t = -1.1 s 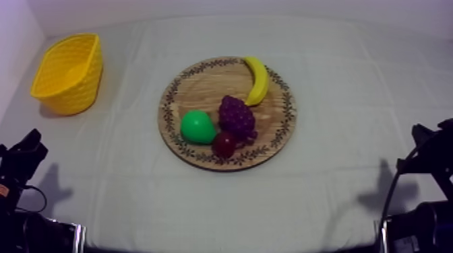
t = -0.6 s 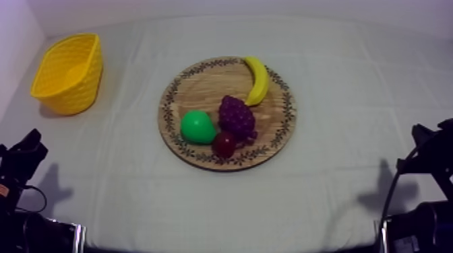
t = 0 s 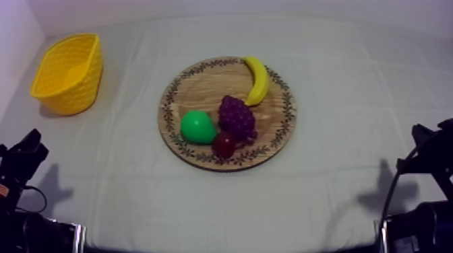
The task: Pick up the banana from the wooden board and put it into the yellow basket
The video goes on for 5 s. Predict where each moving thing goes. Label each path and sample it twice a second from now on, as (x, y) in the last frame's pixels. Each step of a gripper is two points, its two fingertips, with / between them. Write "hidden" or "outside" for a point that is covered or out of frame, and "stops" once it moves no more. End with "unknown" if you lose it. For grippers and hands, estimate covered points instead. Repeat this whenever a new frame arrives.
robot's left gripper: (38, 134)/(38, 134) (40, 129)/(40, 129) (28, 86)/(28, 86) outside outside outside (247, 28)/(247, 28) (249, 54)/(260, 54) (238, 64)/(280, 66) (247, 77)/(283, 79) (251, 82)/(276, 83)

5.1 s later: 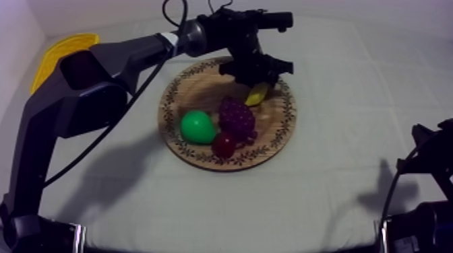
yellow banana: (259, 81) (244, 66) (183, 25) (107, 9) (75, 28) (69, 52) (75, 75) stops
robot's left gripper: (251, 84)/(273, 85) (248, 76)/(263, 75) (187, 7)/(203, 4) outside (66, 25)/(78, 21) (65, 44)/(78, 39) (53, 45)/(81, 34) (38, 31)/(59, 22) (23, 57)/(26, 56) (42, 121)/(42, 121) (44, 134)/(44, 134)

